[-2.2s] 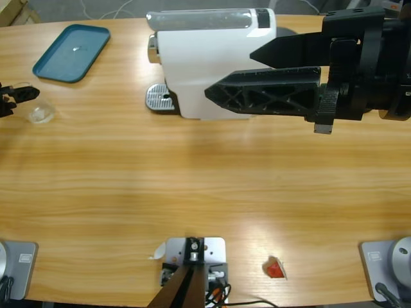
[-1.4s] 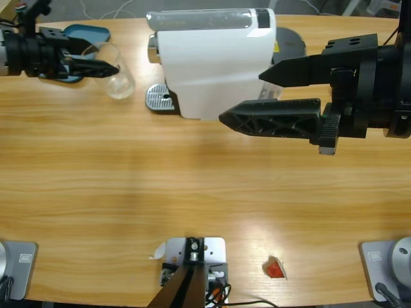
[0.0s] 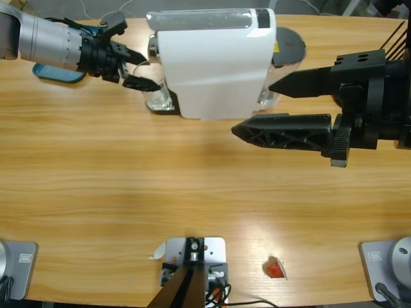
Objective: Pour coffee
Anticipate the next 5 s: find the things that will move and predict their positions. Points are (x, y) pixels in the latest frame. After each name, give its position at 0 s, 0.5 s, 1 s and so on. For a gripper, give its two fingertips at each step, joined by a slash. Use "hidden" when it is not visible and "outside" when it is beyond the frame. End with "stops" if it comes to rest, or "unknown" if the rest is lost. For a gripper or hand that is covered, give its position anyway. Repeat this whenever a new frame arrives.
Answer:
left gripper: (161, 88)/(150, 63) (153, 85)/(140, 57) (144, 82)/(130, 52) (129, 85)/(111, 55) (94, 105)/(64, 85) (91, 108)/(61, 94) (92, 111)/(62, 97) (93, 114)/(63, 100) (94, 116)/(64, 102) stops
right gripper: (231, 130)/(268, 88) (245, 106)/(266, 76) (260, 82)/(265, 65) (271, 63)/(264, 55) outside outside outside outside (261, 12)/(263, 9) (256, 11)/(258, 8) outside

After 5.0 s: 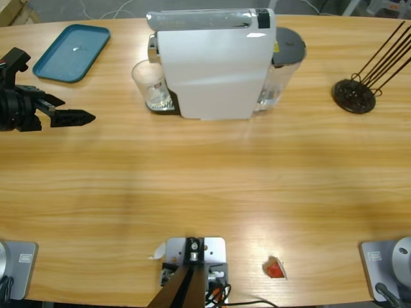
left gripper: (96, 117)/(66, 103) (91, 114)/(61, 99) (87, 111)/(56, 96) (82, 104)/(51, 89) (89, 105)/(59, 86) (93, 100)/(64, 78) (94, 99)/(66, 77) (95, 97)/(67, 76) (95, 99)/(69, 77) (92, 107)/(66, 80) (90, 111)/(65, 83)
right gripper: outside outside outside (295, 62)/(298, 58) (312, 116)/(348, 88) (310, 124)/(345, 90) (312, 122)/(348, 89) (314, 121)/(350, 88) (316, 119)/(352, 86) stops

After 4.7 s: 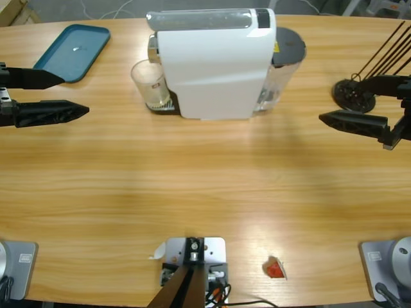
clear glass cup: (152, 85) (152, 85) (152, 85) (152, 85) (152, 85) (152, 85) (152, 85) (152, 85) (152, 85) (152, 85) (142, 80)
left gripper: (90, 110)/(65, 81) (90, 113)/(65, 84) (90, 115)/(65, 86) (90, 118)/(66, 89) (102, 113)/(77, 86) (123, 104)/(98, 78) (140, 93)/(117, 68) (157, 83)/(135, 58) (160, 85)/(140, 62) (163, 87)/(145, 66) (155, 82)/(138, 64)
right gripper: (319, 117)/(355, 85) (319, 119)/(355, 87) (319, 121)/(355, 89) (319, 123)/(354, 91) (319, 124)/(354, 92) (316, 124)/(351, 93) (313, 125)/(347, 94) (308, 126)/(343, 95) (305, 126)/(340, 95) (301, 126)/(337, 95) (299, 126)/(334, 96)

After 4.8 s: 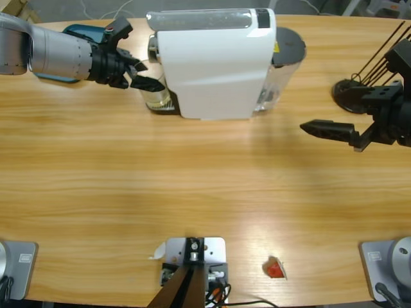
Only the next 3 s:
clear glass cup: (152, 85) (127, 72) (73, 51) (66, 49) stops
left gripper: (165, 88)/(148, 69) (141, 73)/(121, 58) (86, 46)/(68, 39) (78, 42)/(63, 35) (78, 42)/(63, 34) (67, 50)/(43, 42) (52, 62)/(18, 58)
right gripper: (299, 126)/(335, 96) (299, 126)/(334, 96) (299, 126)/(334, 96) (297, 128)/(332, 98) (295, 131)/(328, 102) (302, 135)/(335, 104) (313, 139)/(347, 108)

